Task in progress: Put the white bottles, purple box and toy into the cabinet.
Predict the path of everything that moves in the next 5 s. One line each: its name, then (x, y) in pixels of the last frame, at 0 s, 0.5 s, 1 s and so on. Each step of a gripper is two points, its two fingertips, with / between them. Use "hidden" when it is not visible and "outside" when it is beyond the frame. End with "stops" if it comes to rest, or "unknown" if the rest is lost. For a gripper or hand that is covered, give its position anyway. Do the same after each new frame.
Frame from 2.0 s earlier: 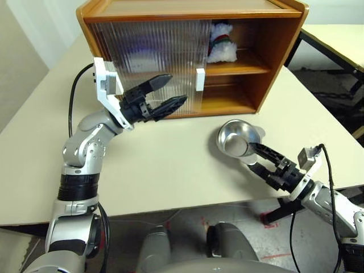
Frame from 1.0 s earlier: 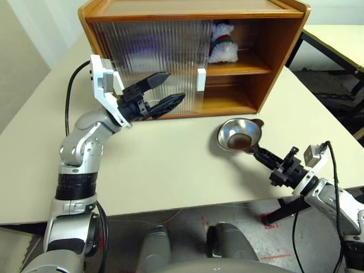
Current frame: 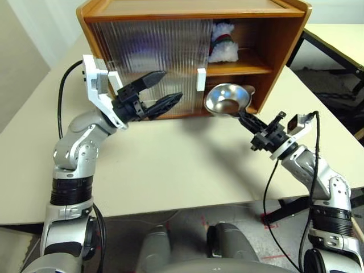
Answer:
steel bowl with handles: (228, 100) (227, 97) (230, 94) (234, 92) (238, 92) (238, 92) (238, 93) (223, 91) (214, 90) (214, 91) (224, 92)
ribbed clear sliding door: (163, 65) (168, 65) (171, 64) (179, 64) (192, 64) (196, 64) (194, 64) (175, 64) (162, 64) (164, 64) (175, 64)
left gripper: (166, 72)/(183, 93) (162, 73)/(179, 94) (158, 75)/(176, 95) (153, 76)/(172, 96) (147, 77)/(168, 96) (146, 77)/(167, 96) (151, 74)/(170, 93) (163, 71)/(180, 90) (168, 72)/(184, 91) (163, 76)/(180, 96) (156, 78)/(175, 96)
right gripper: (239, 112)/(239, 118) (236, 107)/(236, 113) (236, 103)/(235, 108) (238, 99)/(236, 104) (242, 99)/(240, 103) (244, 99)/(241, 106) (253, 100)/(246, 113) (256, 108)/(254, 114) (249, 118)/(234, 127) (223, 110)/(216, 115) (200, 92)/(199, 94)

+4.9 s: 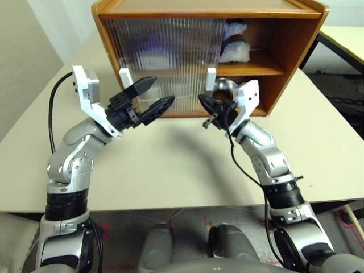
ribbed clear sliding door: (174, 64) (179, 64) (194, 65) (208, 65) (218, 65) (243, 65) (252, 65) stops
left gripper: (156, 78)/(175, 96) (155, 77)/(175, 96) (156, 77)/(175, 95) (159, 75)/(177, 94) (160, 74)/(178, 93) (161, 75)/(179, 93) (162, 75)/(179, 94) (156, 80)/(174, 96) (124, 102)/(144, 112) (91, 126)/(115, 128) (84, 131)/(109, 131)
right gripper: (200, 94)/(198, 96) (201, 85)/(199, 86) (219, 77)/(217, 79) (234, 76)/(233, 77) (244, 76)/(242, 77) (266, 76)/(264, 77) (275, 79)/(273, 80) (281, 90)/(275, 90) (294, 114)/(271, 117) (299, 128)/(273, 130) (301, 135)/(277, 137)

